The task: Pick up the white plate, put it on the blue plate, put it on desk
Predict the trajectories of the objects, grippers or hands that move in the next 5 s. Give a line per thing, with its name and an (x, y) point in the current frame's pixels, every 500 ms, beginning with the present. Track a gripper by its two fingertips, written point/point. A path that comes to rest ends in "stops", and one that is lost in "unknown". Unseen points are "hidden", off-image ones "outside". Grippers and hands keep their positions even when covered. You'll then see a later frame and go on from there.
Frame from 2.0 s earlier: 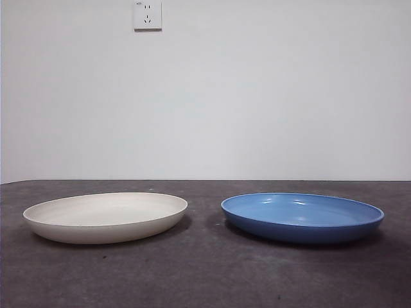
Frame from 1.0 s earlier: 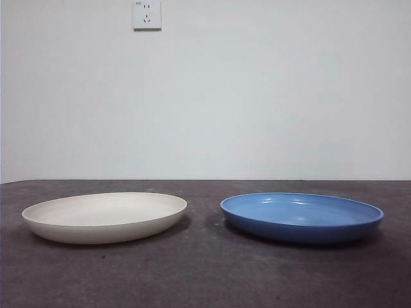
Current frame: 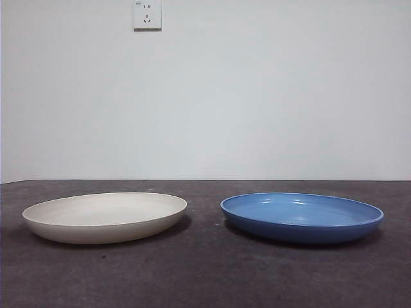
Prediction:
white plate: (105, 218) (105, 218) (105, 218) (105, 218) (105, 218) (105, 218) (105, 218) (105, 218) (106, 217) (109, 216) (121, 163)
left gripper: outside outside outside outside (36, 53)/(4, 79) (63, 100)/(15, 120) (79, 149)/(27, 165) (81, 187)/(29, 201) (73, 205)/(34, 215) (60, 208)/(47, 212) (66, 157)/(60, 159)

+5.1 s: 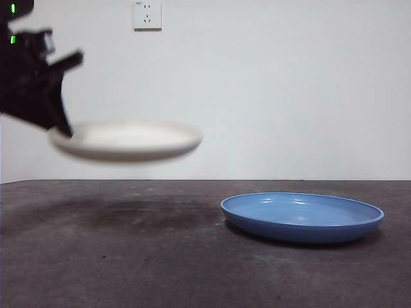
white plate: (125, 141) (193, 108) (257, 133) (290, 180) (301, 202) (299, 207) stops
left gripper: (69, 136)/(64, 138) (134, 104)/(129, 108) (194, 128)/(189, 131) (223, 170)/(218, 172) (236, 189)/(225, 192) (243, 156)/(204, 168) (182, 30)/(147, 53) (118, 0)/(89, 31) (108, 0)/(79, 27) stops
right gripper: outside outside outside outside outside outside outside outside outside (379, 93)/(410, 118) (351, 156)/(402, 180)

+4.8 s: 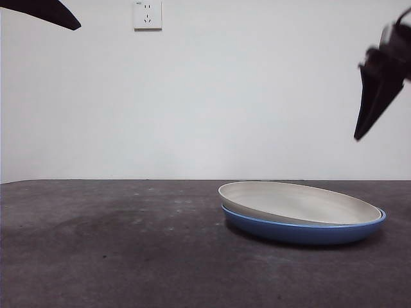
white plate: (299, 207) (299, 207) (299, 207) (300, 207) (296, 192) (283, 143) (246, 127) (210, 158) (198, 188) (199, 203) (199, 205)
blue plate: (303, 219) (303, 219) (303, 219) (304, 219) (300, 204) (286, 154) (249, 138) (213, 169) (202, 199) (202, 214) (202, 215)
right gripper: (356, 139)/(410, 164) (347, 179)/(392, 199) (351, 201)/(383, 212) (360, 213)/(379, 214) (358, 199)/(370, 200) (345, 152)/(356, 153) (311, 135)/(321, 136) (275, 161)/(284, 162) (262, 190)/(271, 191) (262, 201)/(274, 203) (252, 173)/(282, 186)

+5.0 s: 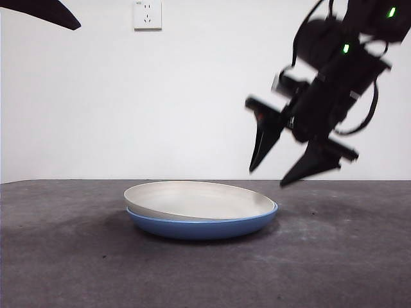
left gripper: (108, 0)/(79, 27) (108, 0)/(79, 27) (108, 0)/(79, 27) (108, 0)/(79, 27) (106, 0)/(80, 24) (96, 0)/(88, 6) (93, 0)/(89, 2) outside outside outside outside
right gripper: (251, 171)/(282, 185) (277, 104)/(309, 119) (331, 31)/(364, 58) (364, 0)/(396, 30) (365, 0)/(394, 28) (370, 1)/(378, 12) (371, 1)/(375, 9) stops

